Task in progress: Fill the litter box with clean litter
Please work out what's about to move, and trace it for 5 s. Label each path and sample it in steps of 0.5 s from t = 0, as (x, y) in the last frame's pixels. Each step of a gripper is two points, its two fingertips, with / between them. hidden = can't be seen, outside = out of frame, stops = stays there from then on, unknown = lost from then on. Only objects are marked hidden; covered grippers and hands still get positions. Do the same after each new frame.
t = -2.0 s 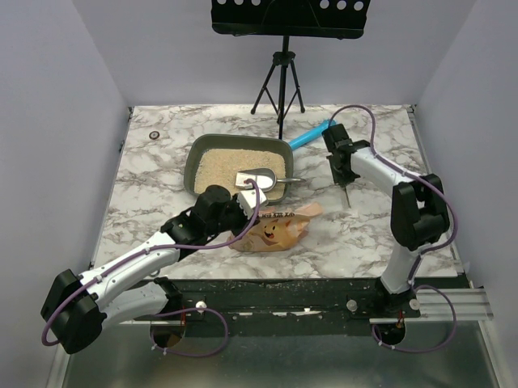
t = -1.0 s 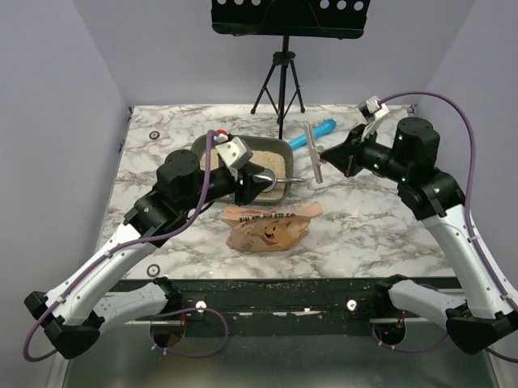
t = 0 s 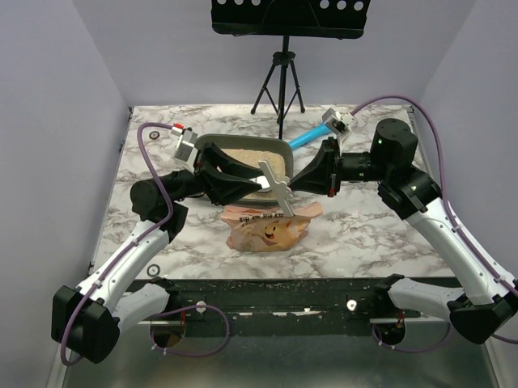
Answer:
grey bag sealing clip: (277, 188) (277, 192) (273, 196) (269, 198) (268, 197) (268, 196) (268, 196) (268, 196) (268, 193) (285, 180) (296, 186)
robot's left gripper: (261, 170)/(261, 182) (259, 171)/(259, 183) (259, 171)/(259, 184) (258, 176)/(258, 182) (258, 181)/(258, 181) (258, 181)/(258, 181) (258, 181)/(258, 181) (258, 181)/(258, 181) (253, 171)/(256, 184) (247, 177)/(254, 188) (248, 201)/(254, 208)
robot's right gripper: (288, 185)/(288, 185) (291, 189)/(291, 189) (282, 194)/(282, 194) (279, 196)/(279, 196) (278, 196)/(278, 191) (292, 204)/(292, 185) (283, 204)/(283, 185) (277, 205)/(275, 187) (278, 190)/(278, 190) (297, 180)/(297, 180) (306, 186)/(306, 186)

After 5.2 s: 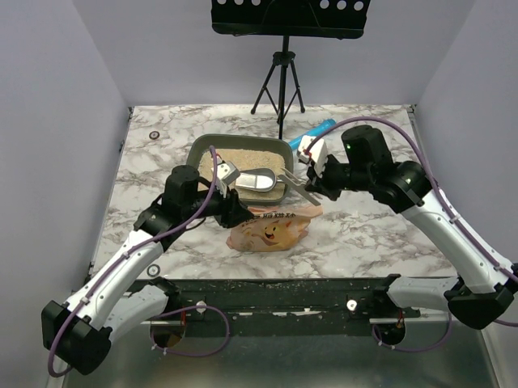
grey bag sealing clip: (299, 188) (299, 193) (294, 201) (288, 206) (288, 209) (289, 218) (286, 226) (285, 225) stops
orange litter bag: (270, 229) (270, 229) (270, 229) (270, 229) (269, 230) (267, 231) (261, 233) (259, 232) stops
robot's left gripper: (248, 207)/(254, 214) (245, 214)/(251, 221) (247, 219)/(248, 219) (247, 219)/(247, 219) (247, 218)/(247, 218) (244, 216)/(244, 216) (241, 218)/(241, 218) (240, 217)/(240, 217) (239, 216)/(239, 216) (233, 190)/(250, 205) (222, 158)/(248, 169)
robot's right gripper: (306, 186)/(306, 186) (307, 191)/(307, 191) (302, 198)/(302, 198) (293, 204)/(293, 204) (291, 206)/(291, 206) (293, 215)/(293, 215) (288, 224)/(288, 224) (284, 224)/(286, 215) (286, 216)/(294, 187) (291, 190)/(314, 167) (310, 167)/(341, 159)

